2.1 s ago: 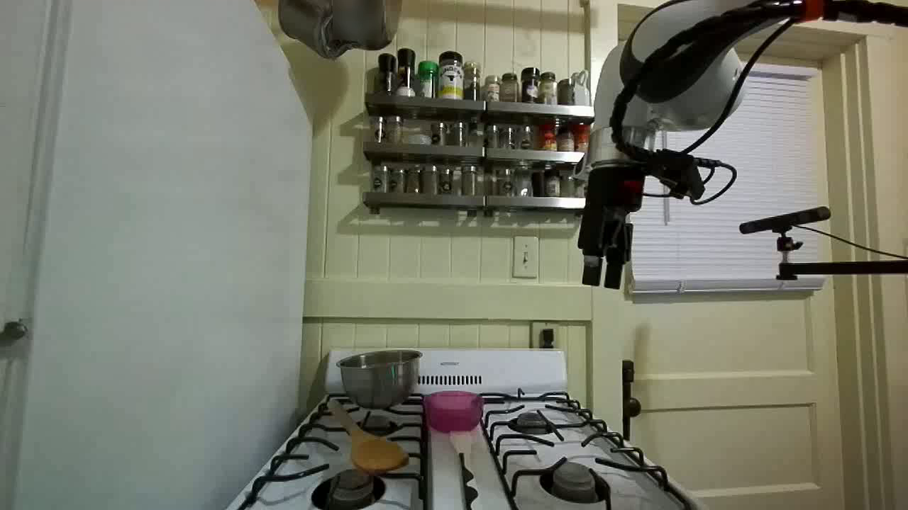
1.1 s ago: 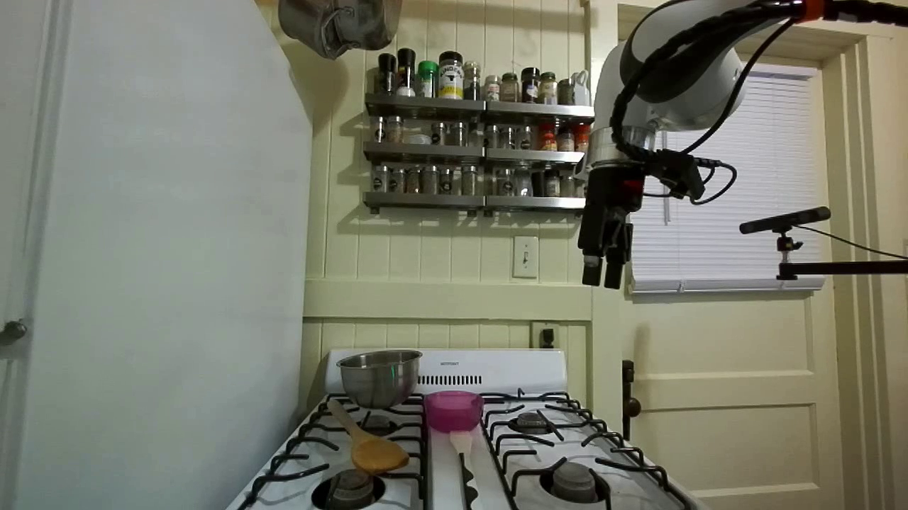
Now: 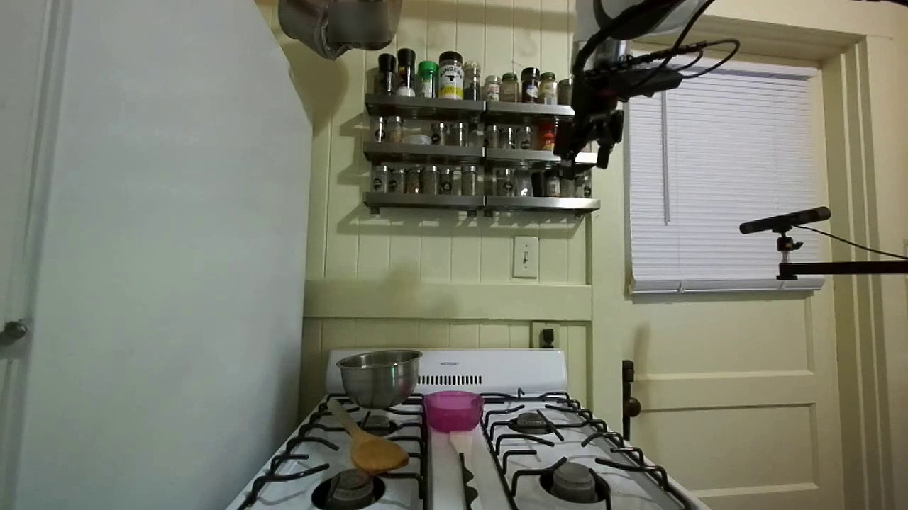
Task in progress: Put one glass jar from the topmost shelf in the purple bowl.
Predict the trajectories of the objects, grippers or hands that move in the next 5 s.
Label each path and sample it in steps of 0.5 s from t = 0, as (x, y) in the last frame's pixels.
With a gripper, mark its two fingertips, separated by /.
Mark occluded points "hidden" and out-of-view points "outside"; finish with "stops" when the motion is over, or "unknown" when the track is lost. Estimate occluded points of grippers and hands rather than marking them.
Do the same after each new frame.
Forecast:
gripper: (601, 167)/(570, 178) (600, 105)/(565, 114) (595, 100)/(560, 109) (577, 101)/(543, 109) (550, 89)/(519, 97) (539, 71)/(507, 78) (534, 71)/(503, 79) (518, 69)/(488, 76) (510, 70)/(479, 73) (506, 75)/(475, 77) (496, 83)/(466, 82)

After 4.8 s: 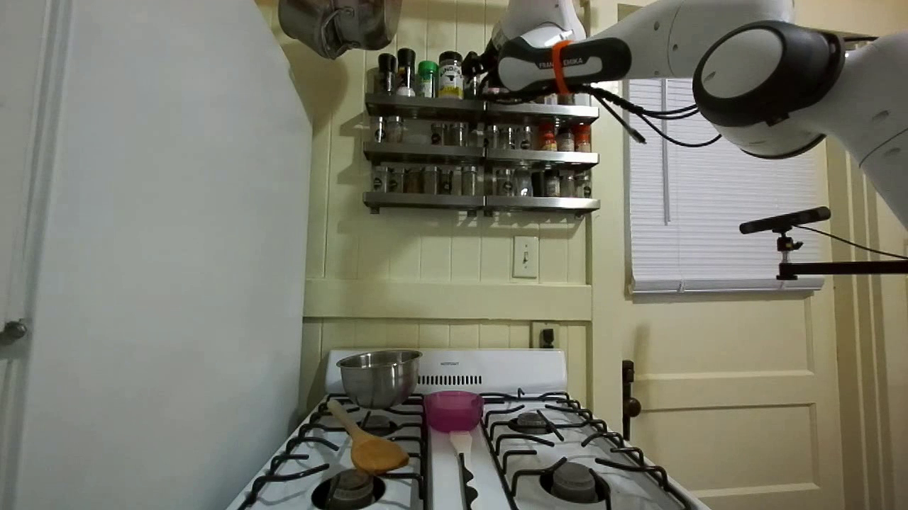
clear glass spice jar: (472, 86) (472, 86) (472, 86) (472, 86) (472, 86) (472, 86) (472, 86) (472, 86) (468, 69) (470, 48) (453, 24)
gripper: (499, 80)/(468, 81) (491, 84)/(466, 83) (487, 87)/(468, 85) (485, 89)/(467, 86) (482, 93)/(464, 89) (481, 94)/(464, 90) (480, 97)/(465, 94) (479, 97)/(464, 94) (476, 79)/(461, 76) (479, 57)/(464, 54) (458, 21)/(442, 13)

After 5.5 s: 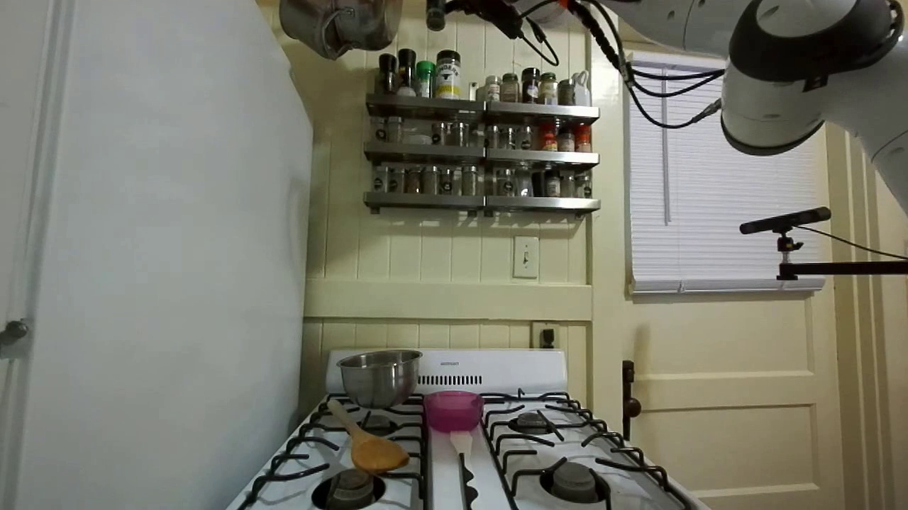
clear glass spice jar: (436, 1) (447, 12) (459, 23) (470, 35) (469, 61) (456, 99) (456, 139) (472, 177) (484, 206) (485, 226) (484, 239)
gripper: (444, 9)/outside (462, 31)/(449, 21) (460, 30)/(448, 16) (478, 52)/(467, 40) (479, 57)/(468, 45) (457, 110)/(447, 97) (465, 156)/(456, 142) (487, 202)/(479, 196) (491, 210)/(483, 205) (497, 241)/(486, 240) (495, 247)/(483, 247)

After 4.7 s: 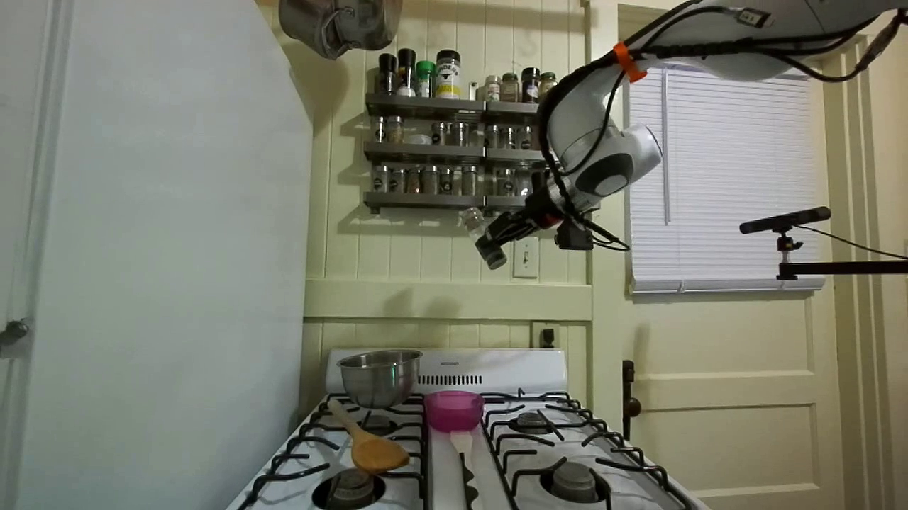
clear glass spice jar: (482, 238) (486, 241) (480, 271) (474, 304) (467, 337) (472, 350) (470, 358) (465, 361) (460, 366) (460, 371) (460, 374)
gripper: (492, 245)/(481, 245) (495, 248)/(484, 247) (495, 281)/(484, 282) (476, 316)/(467, 319) (475, 342)/(467, 347) (479, 353)/(472, 358) (477, 363)/(471, 370) (469, 367)/(464, 374) (465, 372)/(461, 379) (465, 377)/(461, 384) (465, 381)/(462, 388)

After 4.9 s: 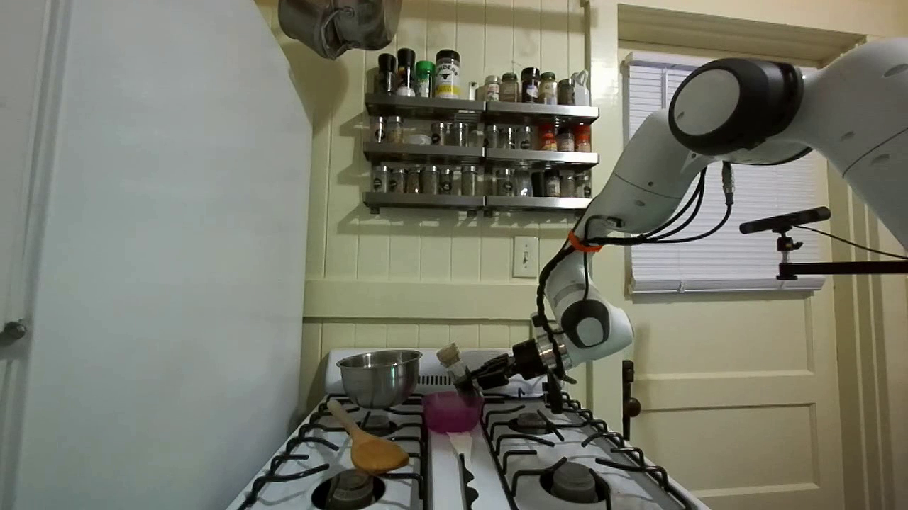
clear glass spice jar: (460, 374) (460, 375) (460, 375) (462, 373) (460, 372) (463, 370) (476, 365) (488, 363) (496, 368) (498, 377) (494, 381)
gripper: (465, 381)/(462, 388) (465, 382)/(462, 390) (465, 382)/(462, 389) (468, 378)/(466, 386) (467, 377)/(465, 384) (465, 368)/(464, 376) (469, 358)/(471, 365) (499, 358)/(506, 364) (505, 362)/(515, 368) (498, 375)/(508, 383) (498, 376)/(511, 384)

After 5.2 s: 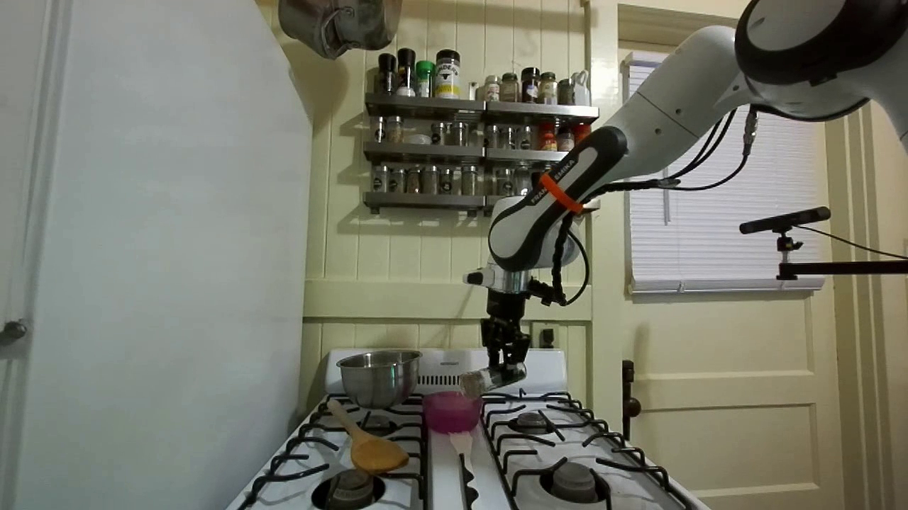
clear glass spice jar: (492, 380) (481, 375) (481, 375) (481, 368) (481, 361) (474, 362) (465, 371) (461, 383) (461, 388) stops
gripper: (494, 371)/(507, 379) (483, 365)/(496, 374) (483, 365)/(496, 374) (493, 354)/(509, 359) (483, 341)/(501, 344) (471, 349)/(488, 353) (459, 356)/(477, 361) (457, 369)/(474, 374) (456, 377)/(474, 382) (455, 382)/(475, 387) (452, 384)/(473, 390)

